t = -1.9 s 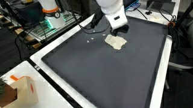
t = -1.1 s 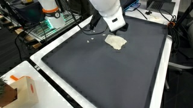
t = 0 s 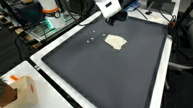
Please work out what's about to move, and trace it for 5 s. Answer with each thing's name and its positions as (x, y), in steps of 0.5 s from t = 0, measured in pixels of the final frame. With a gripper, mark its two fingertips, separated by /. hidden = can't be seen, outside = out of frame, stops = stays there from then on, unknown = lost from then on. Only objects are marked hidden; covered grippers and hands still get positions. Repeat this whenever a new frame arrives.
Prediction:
teal plastic spoon: (123, 16) (122, 7) (121, 1) (119, 0) (118, 0) hidden hidden hidden hidden (112, 36) (112, 37)
gripper: (116, 21)/(119, 14) (114, 11)/(118, 4) (111, 3)/outside outside outside (104, 2)/outside (103, 22)/(107, 17) (107, 34)/(111, 28) (107, 39)/(110, 34) (106, 41)/(109, 36) (106, 41)/(109, 36)

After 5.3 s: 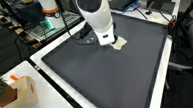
teal plastic spoon: (113, 37) (113, 37) (112, 37) (112, 37) (112, 37) (113, 37) (115, 32) (115, 26) (109, 20) (103, 19) (100, 26)
gripper: (107, 41)/(110, 36) (107, 42)/(110, 37) (105, 42)/(109, 37) (105, 42)/(108, 37) (106, 42)/(109, 37) (106, 41)/(109, 36) (107, 37)/(111, 32) (108, 27)/(113, 22) (101, 17)/(108, 15) (96, 12)/(103, 13) (96, 17)/(102, 21)

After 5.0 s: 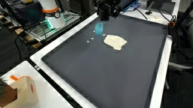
teal plastic spoon: (100, 26) (101, 34) (101, 43) (102, 46) (103, 46) (106, 45) (111, 44) (116, 44) (120, 43) (123, 39) (126, 33)
gripper: (96, 17)/(102, 21) (99, 26)/(105, 31) (99, 35)/(104, 39) (100, 39)/(105, 43) (102, 39)/(106, 43) (104, 38)/(109, 41) (109, 37)/(113, 40) (114, 37)/(118, 40) (118, 37)/(122, 39) (122, 36)/(125, 37) (125, 32)/(128, 31)

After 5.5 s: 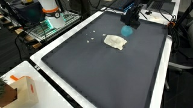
teal plastic spoon: (128, 29) (129, 25) (130, 22) hidden (132, 14) (133, 18) (135, 23) (135, 28) (134, 31) (131, 32) (128, 32)
gripper: (125, 27)/(129, 25) (128, 25)/(131, 20) (126, 22)/(129, 16) (121, 19)/(124, 11) (123, 20)/(127, 13) (124, 24)/(128, 18) (127, 29)/(131, 23) (127, 34)/(131, 28) (125, 37)/(129, 31) (122, 37)/(126, 32) (120, 36)/(124, 31)

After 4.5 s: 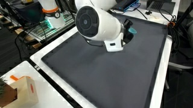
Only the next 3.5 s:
teal plastic spoon: (131, 32) (128, 32) (126, 32) (124, 31) (123, 28) (121, 23) (120, 18) (117, 15)
gripper: (122, 37)/(126, 32) (120, 36)/(124, 31) (116, 36)/(121, 31) (114, 33)/(120, 28) (114, 28)/(119, 23) (113, 21)/(119, 18) (113, 14)/(119, 12) (110, 9)/(116, 8)

